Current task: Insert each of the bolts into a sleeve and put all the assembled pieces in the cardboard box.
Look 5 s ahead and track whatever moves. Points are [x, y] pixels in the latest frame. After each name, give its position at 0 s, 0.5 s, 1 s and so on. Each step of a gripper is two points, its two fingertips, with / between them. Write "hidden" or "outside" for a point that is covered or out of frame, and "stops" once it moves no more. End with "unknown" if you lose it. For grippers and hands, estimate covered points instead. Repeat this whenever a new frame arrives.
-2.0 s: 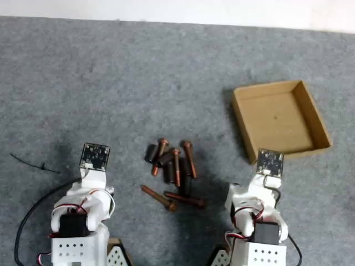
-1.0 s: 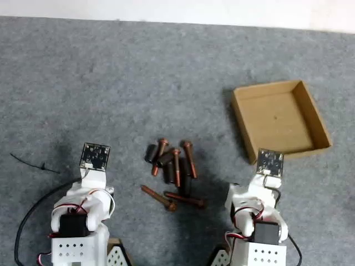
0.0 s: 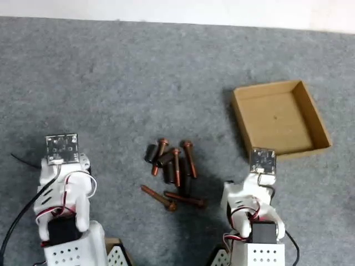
black sleeve: [186, 186] [186, 186] [186, 186] [186, 186] [186, 186] hidden hidden hidden hidden hidden [206, 165]
left gripper: [77, 160]/[82, 160] [108, 119]/[112, 120] [139, 148]/[145, 150] [136, 144]/[149, 143] [130, 139]/[147, 128] [126, 137]/[144, 127] [125, 137]/[144, 126] [125, 137]/[144, 126] [125, 137]/[144, 126] [132, 138]/[148, 131] [145, 140]/[159, 142]
right gripper: [227, 182]/[231, 181] [227, 175]/[232, 173] [232, 175]/[238, 173] [236, 172]/[244, 170] [194, 170]/[209, 167] [181, 178]/[197, 175] [178, 183]/[194, 181] [180, 186]/[192, 184] [191, 178]/[202, 176] [199, 168]/[211, 165] [199, 161]/[211, 157]

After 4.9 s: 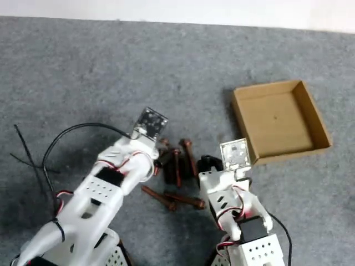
left gripper: [144, 140]/[158, 141] [148, 143]/[162, 145] [152, 146]/[165, 149] [156, 149]/[169, 152] [156, 151]/[168, 156] [155, 150]/[167, 155] [153, 150]/[166, 154] [153, 150]/[165, 154] [154, 151]/[166, 155] stops

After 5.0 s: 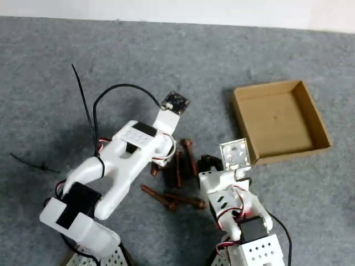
copper-colored bolt: [159, 157] [155, 154] [151, 152] hidden hidden [141, 115] [160, 124] [170, 131] [166, 129] [159, 124] [159, 122]
black sleeve: [206, 165] [206, 165] [206, 165] [204, 164] [191, 157] [177, 150] [178, 150] [179, 150] [179, 149] [177, 149] [176, 151]
black sleeve: [165, 160] [163, 163] [162, 166] [162, 166] [162, 166] [162, 166] [162, 166] hidden hidden [162, 166] [162, 166]
left gripper: [156, 151]/[163, 154] [153, 148]/[160, 151] [150, 144]/[157, 146] [145, 135]/[153, 137] [141, 124]/[148, 127] [136, 112]/[144, 116] [153, 119]/[161, 123] [164, 125]/[172, 129] [160, 122]/[168, 126] [153, 117]/[161, 122] [152, 115]/[160, 119]
right gripper: [199, 161]/[211, 157] [199, 161]/[211, 157] [199, 161]/[211, 157] [196, 160]/[209, 156] [183, 153]/[195, 148] [169, 147]/[181, 140] [170, 147]/[181, 140] [171, 147]/[183, 140] [170, 145]/[182, 137] [168, 145]/[179, 137] [166, 147]/[176, 138]

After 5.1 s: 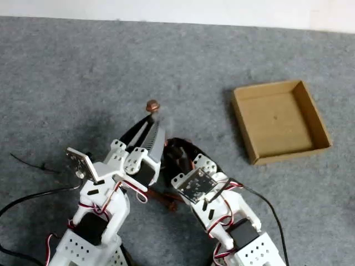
copper-colored bolt: [159, 121] [159, 121] [159, 121] [159, 121] [152, 123] [141, 121] [133, 125] [129, 134] [128, 135] [128, 137] [128, 138]
black sleeve: [175, 151] [175, 152] [175, 152] [175, 152] [178, 148] [186, 147] [193, 148] [196, 150] stops
left gripper: [153, 114]/[160, 119] [153, 114]/[160, 119] [153, 114]/[160, 119] [153, 114]/[160, 119] [147, 115]/[154, 118] [136, 113]/[143, 117] [129, 117]/[137, 120] [125, 128]/[133, 129] [124, 130]/[132, 131] [124, 132]/[132, 132] [123, 133]/[134, 133]
right gripper: [166, 148]/[176, 139] [165, 149]/[175, 139] [165, 149]/[175, 139] [165, 149]/[175, 139] [169, 145]/[181, 137] [178, 144]/[189, 137] [184, 145]/[196, 138] [187, 147]/[199, 139] stops

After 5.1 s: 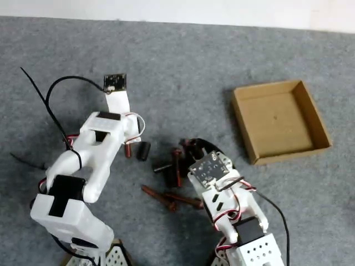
copper-colored bolt: [128, 139] [128, 139] [129, 138] [131, 136] [140, 127] [161, 120] [171, 122] [178, 123] [169, 118] [171, 121] [175, 125]
black sleeve: [196, 150] [196, 150] [196, 150] [195, 150] [191, 151] [190, 151] [190, 151] [190, 149] [187, 146] stops
left gripper: [123, 133]/[135, 133] [123, 132]/[135, 132] [125, 131]/[134, 131] [127, 127]/[135, 127] [136, 118]/[144, 119] [156, 113]/[164, 115] [165, 116]/[173, 118] [170, 118]/[178, 120] [161, 113]/[169, 115] [163, 115]/[170, 117] [167, 118]/[174, 120]
right gripper: [187, 147]/[199, 139] [187, 147]/[199, 139] [187, 147]/[199, 139] [186, 147]/[197, 140] [182, 149]/[193, 141] [181, 148]/[193, 141] [182, 148]/[193, 141] [181, 147]/[193, 139] [178, 143]/[189, 135] stops

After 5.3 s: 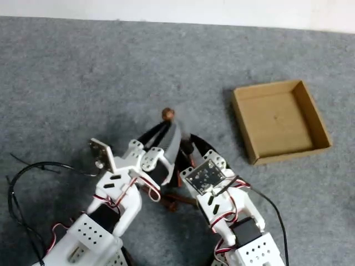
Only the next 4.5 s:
copper-colored bolt: [177, 128] [183, 139] [199, 142] [220, 142] [239, 141] [250, 140] hidden hidden hidden [265, 131]
black sleeve: [186, 146] [187, 147] [200, 142] [220, 141] [238, 139] [249, 139] hidden hidden hidden [268, 128]
left gripper: [169, 120]/[176, 122] [175, 132]/[183, 135] [158, 126]/[198, 131] [118, 114]/[126, 111] [102, 113]/[108, 112] [92, 113]/[97, 112] stops
right gripper: [179, 142]/[191, 135] [181, 146]/[196, 137] [191, 138]/[204, 131] [210, 136]/[224, 129] [229, 135]/[242, 129] [243, 133]/[257, 130] [251, 128]/[266, 130] [259, 124]/[275, 130] [213, 144]/[229, 145] [164, 169]/[180, 163]

